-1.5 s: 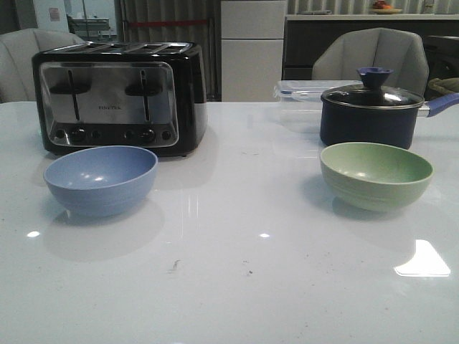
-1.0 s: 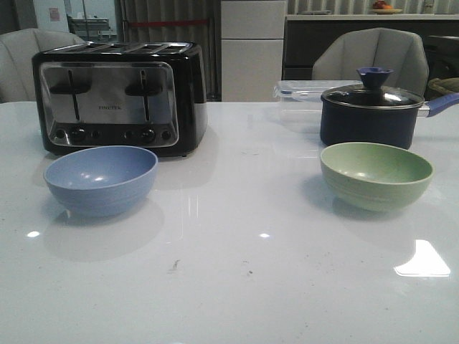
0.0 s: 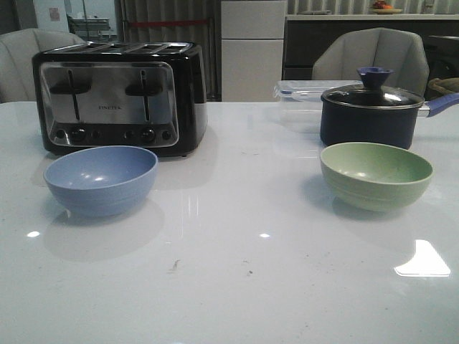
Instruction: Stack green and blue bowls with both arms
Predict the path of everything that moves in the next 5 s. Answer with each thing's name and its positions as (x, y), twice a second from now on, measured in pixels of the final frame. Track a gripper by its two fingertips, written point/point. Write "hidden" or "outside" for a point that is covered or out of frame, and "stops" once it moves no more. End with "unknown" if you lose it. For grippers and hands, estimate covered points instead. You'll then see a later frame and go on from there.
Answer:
green bowl: (377, 176) (377, 176) (377, 176) (377, 176) (377, 176) (365, 171) (316, 149) (228, 225) (229, 231) stops
robot's right gripper: outside outside outside outside (418, 154)/(454, 159) (416, 174)/(432, 176) (346, 139)/(361, 138) (268, 201)/(281, 198) (260, 190)/(289, 184) (297, 88)/(330, 80) (400, 65)/(431, 57)

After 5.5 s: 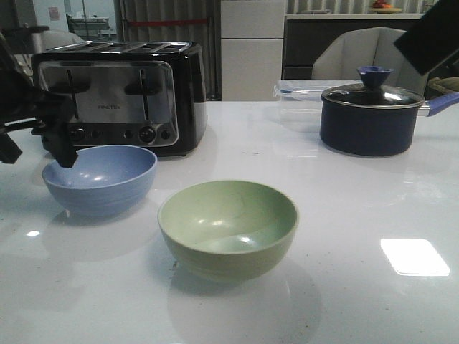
blue bowl: (100, 181) (96, 173) (108, 167) (155, 179) (202, 190) (230, 203) (228, 214) stops
robot's left gripper: (22, 166)/(64, 168) (50, 181)/(62, 182) (41, 104)/(51, 103) (115, 84)/(125, 82) (173, 111)/(183, 110) (179, 191)/(190, 192) (166, 132)/(196, 133) outside outside outside outside
robot's right gripper: (401, 67)/(431, 58) (401, 67)/(431, 58) (401, 67)/(431, 58) (401, 67)/(431, 58) (401, 67)/(431, 58) (402, 67)/(432, 58) (403, 67)/(433, 58) outside outside outside outside

